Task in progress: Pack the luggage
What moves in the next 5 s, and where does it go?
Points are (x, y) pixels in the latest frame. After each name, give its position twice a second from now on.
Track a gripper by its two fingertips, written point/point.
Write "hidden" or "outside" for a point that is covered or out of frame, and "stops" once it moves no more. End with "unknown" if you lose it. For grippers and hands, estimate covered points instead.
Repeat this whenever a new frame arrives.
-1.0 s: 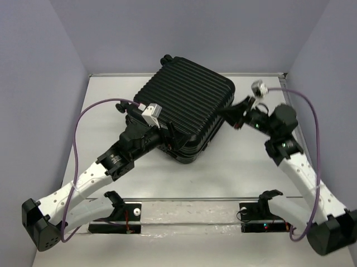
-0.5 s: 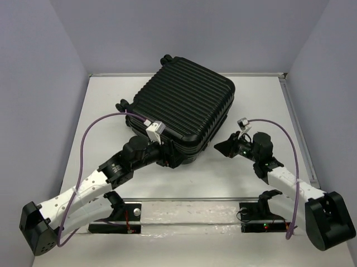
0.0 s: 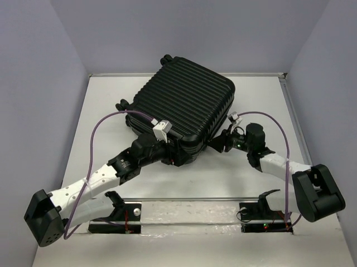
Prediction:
robot's left gripper: (178, 152)/(191, 156) (180, 150)/(193, 154) (182, 149)/(195, 153) (180, 149)/(194, 152) (180, 147)/(194, 150) (182, 140)/(197, 142) (183, 140)/(200, 142) (131, 95)/(145, 87) (123, 101)/(133, 90) (128, 99)/(136, 88) (129, 98)/(134, 91)
robot's right gripper: (207, 143)/(211, 140) (205, 145)/(208, 142) (205, 142)/(208, 139) (204, 140)/(206, 138) (204, 141)/(204, 140) (195, 154)/(195, 154) (184, 155)/(184, 155) (183, 160)/(183, 160) stops

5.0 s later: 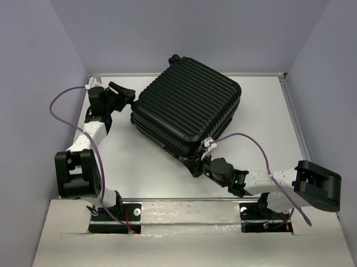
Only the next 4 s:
black ribbed suitcase: (186, 107) (180, 110) (175, 106) (194, 108) (197, 105) (196, 106) (195, 109) stops
robot's left gripper: (129, 98)/(134, 91) (124, 109)/(130, 102) (132, 131)/(139, 126) (152, 139)/(160, 135) (164, 141)/(172, 139) (163, 142)/(170, 138) (160, 144)/(168, 141) (128, 119)/(142, 114) (122, 117)/(141, 114)
robot's right gripper: (182, 162)/(182, 162) (189, 160)/(189, 160) (205, 145)/(205, 145) (182, 152)/(182, 152) (167, 151)/(167, 151) (159, 145)/(159, 145) (145, 166)/(159, 157) (162, 173)/(176, 160) (218, 128)/(240, 120)

